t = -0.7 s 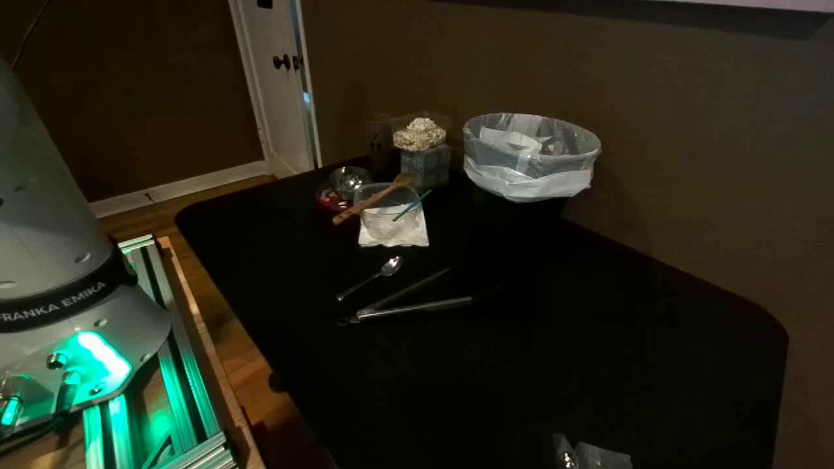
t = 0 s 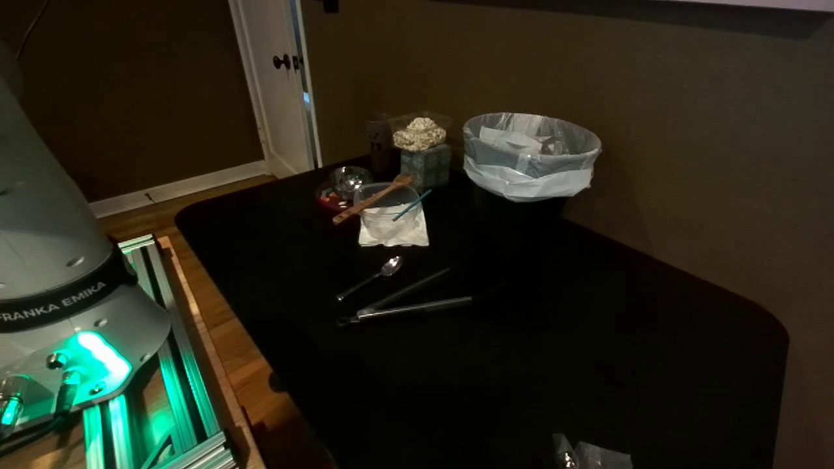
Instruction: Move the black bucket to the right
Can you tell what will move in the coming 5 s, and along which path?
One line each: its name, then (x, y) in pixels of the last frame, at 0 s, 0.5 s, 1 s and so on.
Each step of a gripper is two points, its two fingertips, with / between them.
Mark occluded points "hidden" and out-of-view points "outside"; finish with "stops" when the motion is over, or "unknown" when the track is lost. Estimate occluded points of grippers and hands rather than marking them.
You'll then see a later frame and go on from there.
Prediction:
black bucket with white liner: (525, 191) (525, 191) (525, 191) (525, 191) (525, 191) (525, 191) (525, 191) (525, 191) (529, 191) (534, 191) (560, 181)
gripper: (334, 12)/(324, 0) (405, 2)/outside outside (411, 8)/outside (462, 73)/(434, 63) (471, 74)/(442, 65) (478, 90)/(442, 86) (491, 117)/(457, 115) (496, 131)/(474, 129) (490, 129)/(486, 129) (509, 117)/(507, 117)

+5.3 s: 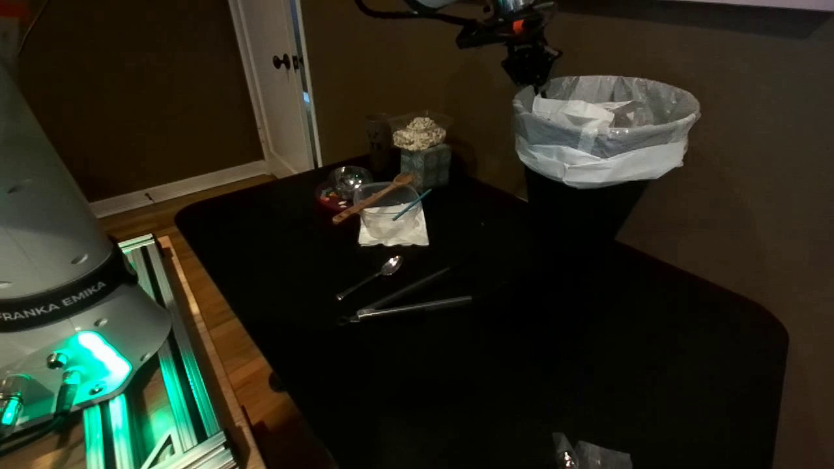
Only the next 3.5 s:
black bucket with white liner: (596, 168) (610, 180) (648, 211) (687, 242) (724, 272) (746, 288) (755, 302) (757, 304)
gripper: (543, 101)/(540, 101) (556, 105)/(554, 104) (624, 146)/(621, 146) (652, 173)/(649, 173) (666, 177)/(663, 177) (686, 202)/(682, 202) (712, 214)/(700, 211) (737, 175)/(690, 169)

